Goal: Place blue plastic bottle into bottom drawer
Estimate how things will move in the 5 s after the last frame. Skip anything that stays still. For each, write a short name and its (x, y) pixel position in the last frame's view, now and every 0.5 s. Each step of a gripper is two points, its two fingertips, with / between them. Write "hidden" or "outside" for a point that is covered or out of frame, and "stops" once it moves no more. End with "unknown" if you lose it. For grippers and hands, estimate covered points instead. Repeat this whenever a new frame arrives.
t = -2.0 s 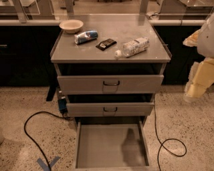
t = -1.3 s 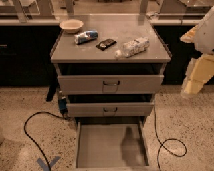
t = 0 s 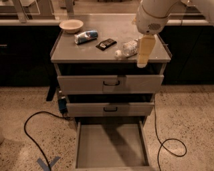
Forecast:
robot gripper with yellow fingers: (141, 66)/(132, 23) (141, 65)/(132, 22) (136, 57)/(130, 22) (131, 50)/(128, 24) (130, 50)/(129, 24) (130, 52)/(131, 23) (131, 54)/(131, 26) (131, 56)/(131, 28) (131, 58)/(131, 31) (130, 58)/(130, 34) (129, 55)/(128, 41)

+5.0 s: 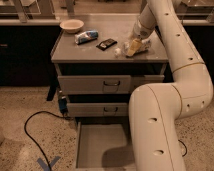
clear plastic bottle with white cap: (134, 47) (133, 46) (136, 43) (141, 40) (145, 37) (145, 47) (141, 69) (132, 99) (129, 112) (123, 125) (117, 131)
robot gripper with yellow fingers: (129, 55)/(128, 41) (127, 53)/(126, 40) (129, 50)/(128, 36) (132, 47)/(132, 32) (136, 44)/(136, 27) (135, 53)/(136, 36) (130, 76)/(132, 59) (126, 106)/(124, 90) (124, 120)/(120, 103) (117, 132)/(115, 117) (110, 137)/(110, 123)

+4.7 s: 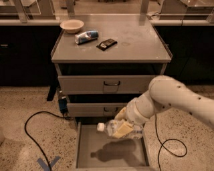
clear plastic bottle with white cap: (121, 130) (115, 132) (108, 134) (107, 134) (107, 135) (110, 133) (114, 131) (113, 133) (111, 139) (110, 145) (111, 150)
robot gripper with yellow fingers: (115, 136)/(113, 121) (107, 138)/(108, 123) (100, 139)/(102, 126) (100, 139)/(102, 126) (99, 140)/(102, 129) (102, 136)/(105, 126) (106, 132)/(109, 124) (105, 134)/(109, 126) (104, 140)/(108, 132) (104, 146)/(108, 138) (105, 150)/(109, 143)

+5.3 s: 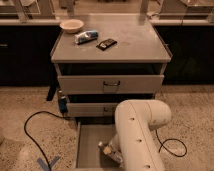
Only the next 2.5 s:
robot gripper with yellow fingers: (105, 153)/(109, 145) (105, 155)/(109, 148) (104, 156)/(109, 148) (103, 157)/(109, 147) (101, 159)/(110, 146) (100, 160)/(111, 145)

